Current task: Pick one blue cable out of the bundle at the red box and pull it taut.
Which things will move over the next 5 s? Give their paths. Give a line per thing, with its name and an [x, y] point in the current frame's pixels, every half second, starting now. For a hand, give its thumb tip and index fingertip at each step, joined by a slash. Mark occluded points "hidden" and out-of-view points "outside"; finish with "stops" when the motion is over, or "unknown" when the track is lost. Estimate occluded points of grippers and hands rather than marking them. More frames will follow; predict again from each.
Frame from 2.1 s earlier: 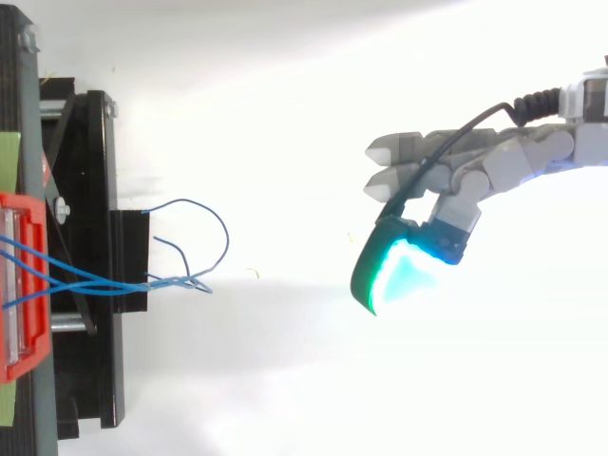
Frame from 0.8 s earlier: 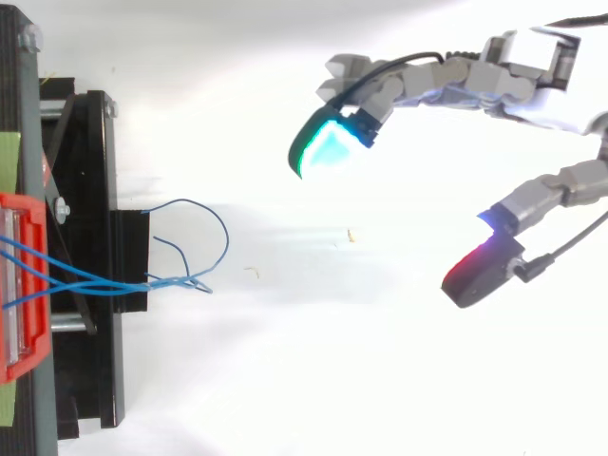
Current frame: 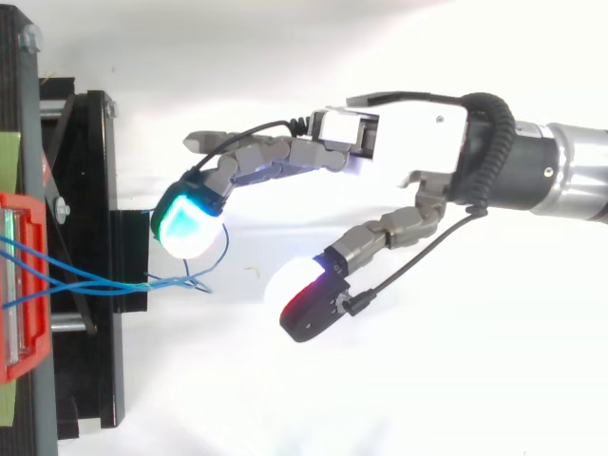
blue cable: [144, 282] [145, 287] [146, 289] [142, 284] [144, 283] [144, 284] [144, 286] [144, 285] [148, 287] [152, 285] [157, 283]
blue cable: [122, 292] [122, 293] [124, 295] [120, 292] [121, 291] [122, 291] [122, 293] [122, 292] [124, 292] [128, 289] [132, 286]
five-fingered robot hand: [282, 331]/[171, 252] [239, 353]/[139, 287] [224, 361]/[137, 304] [188, 361]/[121, 318] [176, 366]/[121, 326] [172, 344]/[125, 306] [175, 305]/[132, 266] [172, 328]/[132, 284] [171, 342]/[131, 298] stops

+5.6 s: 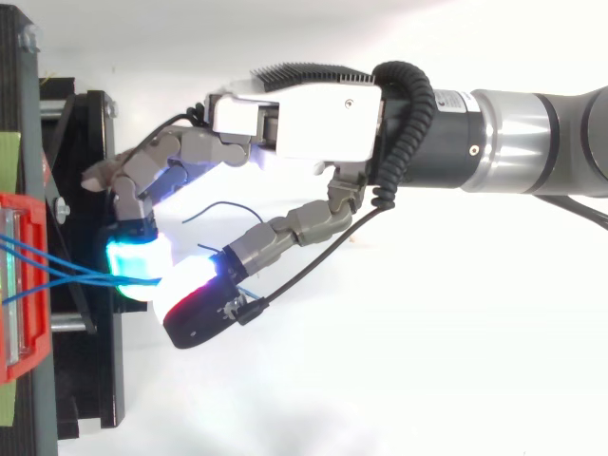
blue cable: [161, 281] [166, 292] [185, 295] [195, 308] [197, 320] [195, 325] [193, 329] [192, 326] [199, 330] [207, 334] [198, 326]
blue cable: [138, 282] [140, 294] [156, 296] [165, 308] [168, 318] [168, 324] [167, 330] [166, 329] [172, 332] stops
blue cable: [144, 281] [147, 292] [165, 291] [175, 303] [180, 319] [180, 327] [179, 333] [177, 331] [182, 333] stops
five-fingered robot hand: [166, 334]/[138, 300] [179, 345]/[156, 310] [207, 348]/[188, 313] [214, 363]/[197, 332] [222, 375]/[206, 345] [228, 385]/[206, 353] [234, 395]/[203, 359] [218, 390]/[202, 359] [228, 394]/[207, 359] [238, 397]/[211, 358] [220, 391]/[211, 358]

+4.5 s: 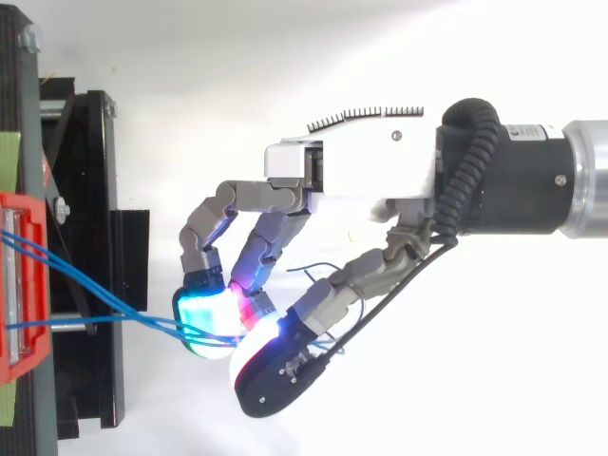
blue cable: [207, 334] [198, 326] [202, 333] [202, 336] [193, 336] [168, 342] [129, 345] [132, 339] stops
blue cable: [187, 335] [185, 333] [187, 330] [184, 330] [180, 328] [180, 328] [182, 331] [182, 335] [181, 336] [180, 332] [177, 328]
five-fingered robot hand: [238, 397]/[211, 358] [220, 391]/[211, 358] [223, 392]/[211, 359] [231, 396]/[211, 356] [230, 391]/[210, 352] [217, 382]/[211, 352] [220, 386]/[211, 353] [224, 391]/[210, 355] [222, 392]/[209, 356] [218, 389]/[208, 355] [213, 386]/[205, 352]

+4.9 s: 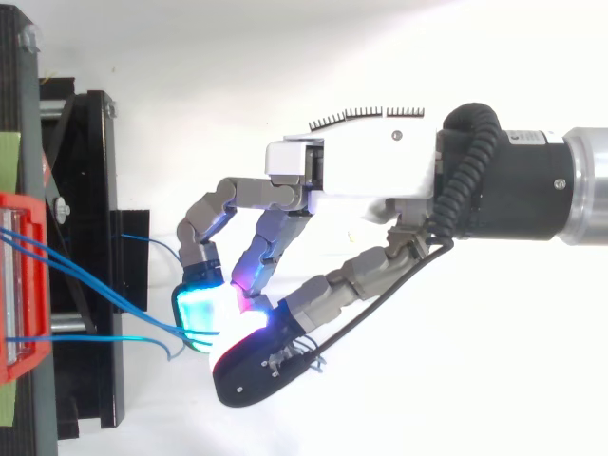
blue cable: [171, 330] [168, 324] [165, 322] [162, 324] [158, 322] [160, 320] [160, 322] [163, 323] [166, 319] [163, 306] [160, 293]
blue cable: [178, 329] [174, 323] [171, 313] [169, 301] [165, 310] [166, 308] [167, 310] [170, 309] [172, 304] [170, 289] [168, 275]
five-fingered robot hand: [214, 387]/[206, 353] [209, 380]/[201, 350] [202, 368]/[197, 347] [194, 353]/[192, 345] [189, 342]/[191, 336] [182, 332]/[191, 333] [189, 345]/[191, 337] [191, 348]/[193, 337] [191, 344]/[195, 333] [191, 328]/[197, 315] [192, 313]/[199, 298]

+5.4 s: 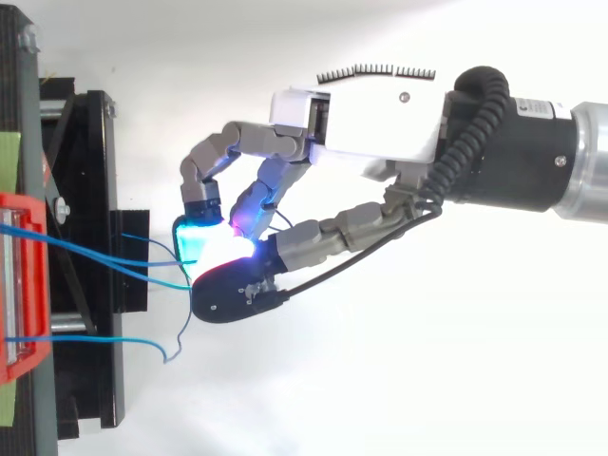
blue cable: [158, 282] [162, 276] [172, 261] [163, 250] [114, 274] [117, 280] [115, 295] stops
blue cable: [166, 263] [170, 256] [179, 238] [185, 237] [190, 293] [183, 308] [177, 317] stops
five-fingered robot hand: [192, 300]/[200, 284] [201, 290]/[208, 274] [217, 269]/[225, 252] [222, 269]/[227, 249] [221, 335]/[218, 310] [211, 354]/[203, 329] [202, 366]/[192, 341] stops

